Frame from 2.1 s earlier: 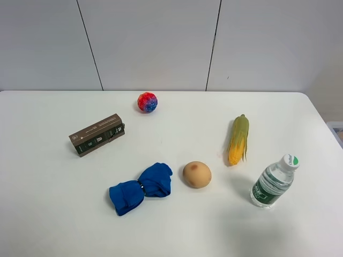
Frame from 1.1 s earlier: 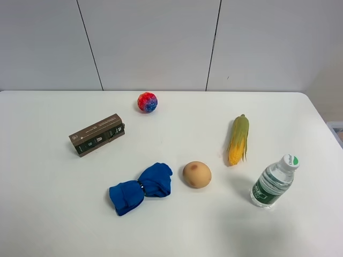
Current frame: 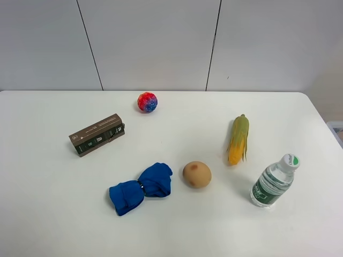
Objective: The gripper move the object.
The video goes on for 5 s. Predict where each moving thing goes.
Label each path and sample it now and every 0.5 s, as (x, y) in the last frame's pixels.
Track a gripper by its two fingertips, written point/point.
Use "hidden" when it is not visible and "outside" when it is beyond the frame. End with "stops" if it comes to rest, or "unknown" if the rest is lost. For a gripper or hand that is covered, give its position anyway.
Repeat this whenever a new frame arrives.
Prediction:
black robot gripper: outside (323, 52)/(342, 75) (307, 60)/(340, 84) (279, 80)/(326, 102) (250, 107)/(294, 122) (236, 120)/(277, 133) (230, 129)/(268, 141) (224, 137)/(260, 147) (223, 134)/(256, 143) (221, 137)/(253, 147) (227, 141)/(248, 146)

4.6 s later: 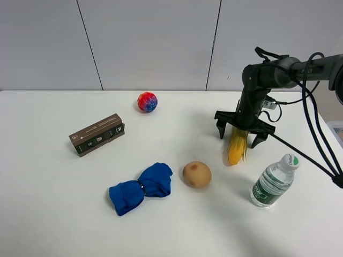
yellow corn cob with green husk: (238, 140) (239, 139) (234, 93) (218, 54) (172, 58) (133, 80) (129, 120) (129, 147) (126, 154) (118, 152) (115, 153)
black robot gripper: (221, 139)/(252, 148) (229, 141)/(247, 145) (222, 97)/(242, 99) (205, 62)/(226, 60) (167, 71)/(181, 62) (136, 94)/(139, 82) (134, 129)/(130, 118) (133, 155)/(128, 145) (130, 162)/(125, 151) (122, 160)/(118, 150) (114, 156)/(112, 141)

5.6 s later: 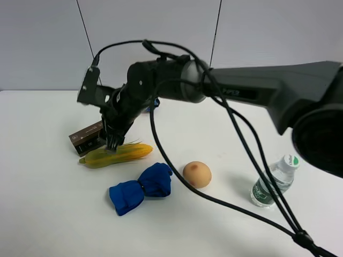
black robot gripper: (106, 151)/(105, 126) (98, 104)/(102, 82) (172, 78)/(198, 52) (242, 47)/(293, 27) (331, 26)/(342, 16) outside outside outside outside outside outside

